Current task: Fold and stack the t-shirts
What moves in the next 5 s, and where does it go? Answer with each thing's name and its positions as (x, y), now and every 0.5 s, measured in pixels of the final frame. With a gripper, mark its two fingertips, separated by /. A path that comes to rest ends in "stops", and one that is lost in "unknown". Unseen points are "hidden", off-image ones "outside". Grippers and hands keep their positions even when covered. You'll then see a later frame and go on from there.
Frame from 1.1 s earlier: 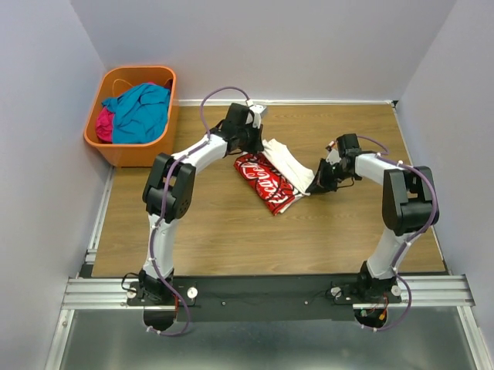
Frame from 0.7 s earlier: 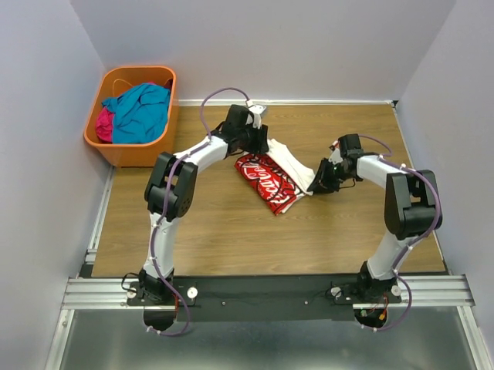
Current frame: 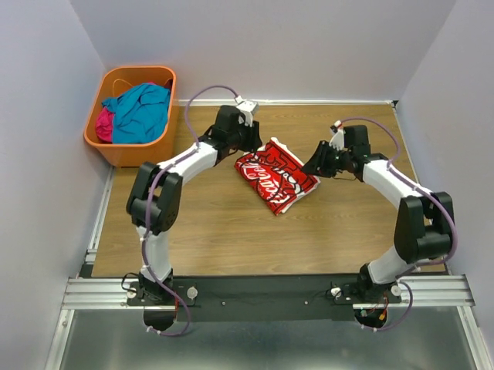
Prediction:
red and white Coca-Cola t-shirt: (277, 176) (276, 183) (274, 192) (272, 193) (274, 191) stops
robot's left gripper: (252, 140)/(262, 143) (250, 165)/(260, 167) (244, 185)/(255, 185) (253, 172)/(255, 172) (242, 159)/(245, 158) (252, 155)/(260, 156) (250, 169)/(252, 168) (244, 164)/(251, 161) (250, 180)/(256, 180) (242, 201)/(246, 199) (251, 160)/(257, 157)
robot's right gripper: (301, 169)/(307, 172) (309, 173)/(314, 177) (306, 161)/(311, 164) (294, 171)/(297, 175) (297, 172)/(300, 176) (300, 159)/(303, 163) (298, 167)/(300, 172) (302, 158)/(304, 163) (283, 186)/(286, 191) (295, 197)/(297, 202) (295, 162)/(298, 167)

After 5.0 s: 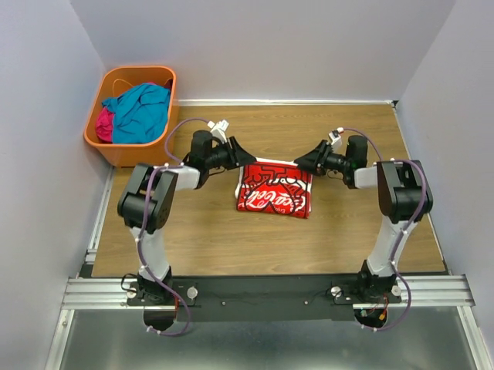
red and white Coca-Cola t-shirt: (274, 187) (275, 186) (277, 186) (278, 184) (291, 172) (326, 145) (328, 144) (333, 143) (357, 128) (377, 116) (377, 116)
robot's left gripper: (251, 160)/(257, 157) (242, 162)/(247, 159) (219, 131)/(234, 131) (208, 168)/(225, 169) (205, 169)/(223, 170) (199, 170)/(218, 171) (197, 170)/(215, 171) (196, 170)/(214, 171) (193, 172)/(211, 171) (191, 182)/(209, 179) (178, 173)/(204, 169)
robot's right gripper: (295, 162)/(298, 167) (304, 163)/(308, 169) (308, 186)/(317, 192) (304, 201)/(313, 206) (319, 182)/(319, 182) (352, 139)/(365, 140) (297, 157)/(311, 152) (307, 161)/(308, 160) (346, 133)/(346, 133) (349, 122)/(353, 121) (327, 121)/(351, 117)

